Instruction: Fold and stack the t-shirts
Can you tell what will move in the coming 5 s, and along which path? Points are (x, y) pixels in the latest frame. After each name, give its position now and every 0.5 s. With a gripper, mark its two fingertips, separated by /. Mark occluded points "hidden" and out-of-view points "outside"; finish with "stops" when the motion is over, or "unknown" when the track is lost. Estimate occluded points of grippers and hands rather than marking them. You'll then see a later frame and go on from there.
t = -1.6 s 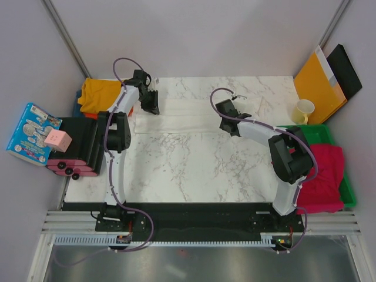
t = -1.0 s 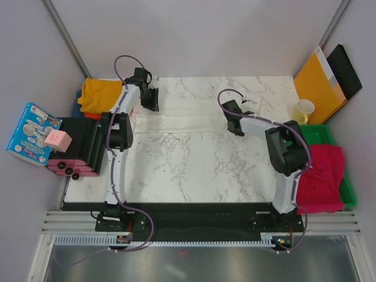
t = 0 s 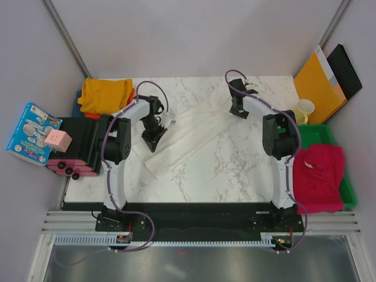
white t-shirt: (190, 129) (189, 128) (188, 128) (188, 128) (188, 128) (197, 130) (200, 133) (202, 135) (201, 135) (201, 136) (203, 138)
robot's left gripper: (154, 152)/(154, 152) (163, 164)/(163, 164) (151, 133)/(151, 133) (149, 135)/(149, 135) (144, 141)/(144, 141) (140, 170)/(140, 170) (165, 182)/(165, 182) (165, 148)/(165, 148) (152, 138)/(152, 138) stops
robot's right gripper: (237, 114)/(244, 117) (231, 105)/(239, 109) (236, 101)/(246, 105) (238, 125)/(248, 129) (241, 119)/(250, 123) (238, 109)/(247, 113) (230, 107)/(239, 111) (235, 98)/(246, 102) (216, 153)/(216, 153) (203, 177)/(215, 178) (201, 189)/(206, 189)

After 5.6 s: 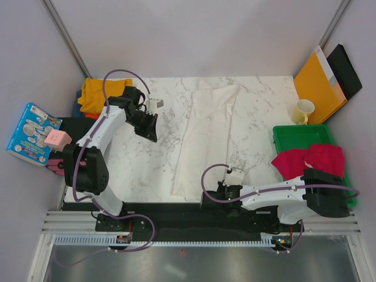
white t-shirt: (206, 140) (212, 142) (212, 142) (212, 142) (212, 142) (202, 139) (198, 138) stops
robot's left gripper: (157, 141)/(157, 141) (158, 143)/(158, 143) (162, 128)/(163, 128) (193, 111)/(193, 111) (205, 120)/(205, 120) (188, 117)/(188, 117) (175, 124)/(176, 125) (154, 146)/(156, 147) (135, 137)/(137, 138) (126, 108)/(146, 116) (137, 139)/(153, 146)
robot's right gripper: (219, 197)/(219, 197) (236, 193)/(236, 193) (205, 168)/(224, 174) (229, 160)/(232, 161) (234, 157)/(243, 160) (234, 155)/(244, 159) (225, 160)/(242, 164) (218, 163)/(231, 163) (223, 150)/(239, 151) (235, 133)/(253, 134) (247, 136)/(267, 138)

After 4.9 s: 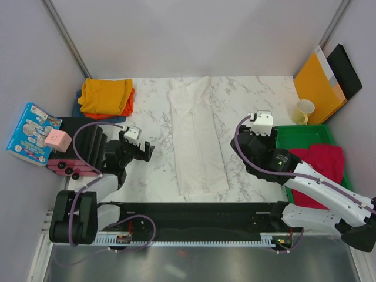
robot's left gripper: (137, 139)/(153, 146) (131, 134)/(148, 138) (127, 132)/(145, 135) (127, 132)/(145, 135) (163, 123)/(183, 123) (168, 182)/(187, 180) (172, 191)/(182, 189) (177, 192)/(185, 190) (182, 192)/(182, 192) stops
robot's right gripper: (246, 136)/(265, 137) (247, 138)/(265, 140) (240, 133)/(258, 135) (234, 137)/(252, 137) (237, 139)/(255, 139) (237, 146)/(254, 146) (238, 149)/(256, 149) (237, 150)/(255, 150) (235, 155)/(252, 155) (228, 180)/(242, 180) (222, 184)/(233, 184)

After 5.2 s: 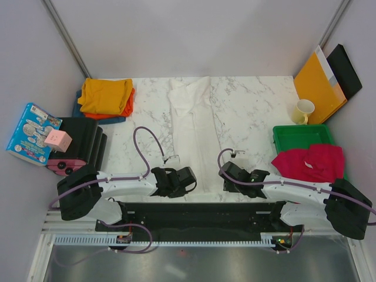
white t-shirt: (197, 137) (197, 138) (196, 138) (195, 134) (193, 126) (192, 119) (192, 116) (192, 115) (192, 115) (192, 115) (193, 120)
robot's left gripper: (182, 192)/(182, 192) (182, 192)/(182, 192) (182, 184)/(182, 184) (175, 177)/(175, 177) (165, 156)/(165, 156) (169, 135)/(169, 135) (169, 123)/(169, 123) (169, 120)/(169, 120) (162, 117)/(179, 112) (168, 134)/(184, 131) (174, 150)/(190, 149)
robot's right gripper: (224, 185)/(231, 185) (228, 187)/(228, 187) (224, 187)/(224, 187) (219, 175)/(219, 175) (219, 149)/(219, 149) (217, 132)/(217, 132) (214, 120)/(214, 120) (210, 119)/(210, 119) (201, 112)/(215, 113) (206, 131)/(211, 130) (210, 144)/(213, 144)

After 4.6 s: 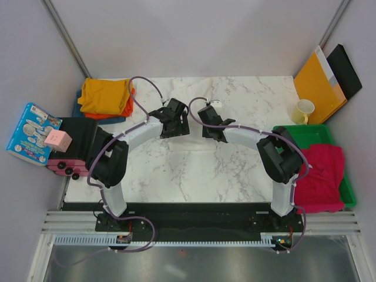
white t-shirt: (192, 115) (193, 121) (196, 135) (197, 137) stops
robot's left gripper: (170, 136)/(186, 133) (175, 152)/(191, 151) (171, 164)/(189, 163) (164, 161)/(183, 157) (159, 179)/(177, 174) (170, 174)/(178, 172) (181, 174)/(181, 174) (181, 174)/(181, 174) (181, 174)/(181, 174) (175, 181)/(175, 181) (175, 164)/(175, 164)
robot's right gripper: (206, 132)/(211, 132) (210, 145)/(214, 145) (207, 160)/(218, 160) (211, 150)/(226, 150) (219, 157)/(233, 157) (221, 161)/(236, 161) (223, 166)/(237, 167) (223, 168)/(234, 169) (223, 168)/(223, 168) (222, 181)/(222, 181) (220, 163)/(220, 163)

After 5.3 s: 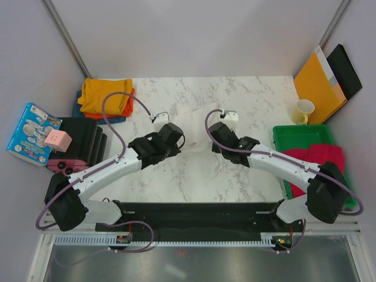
white t-shirt: (197, 130) (198, 126) (198, 123) (198, 121) (198, 121) (199, 125) (199, 155) (199, 156) stops
robot's left gripper: (175, 147)/(175, 147) (176, 117)/(176, 117) (176, 104)/(176, 104) (171, 104)/(183, 102) (184, 114)/(187, 114) (185, 133)/(187, 132) (183, 161)/(185, 161) (178, 157)/(185, 156) (179, 165)/(183, 164) stops
robot's right gripper: (217, 143)/(217, 143) (218, 111)/(218, 111) (216, 104)/(216, 104) (208, 101)/(222, 103) (208, 113)/(210, 113) (210, 129)/(211, 129) (210, 157)/(211, 157) (207, 150)/(212, 150) (210, 144)/(211, 144) (208, 131)/(210, 131) (210, 135)/(212, 135)

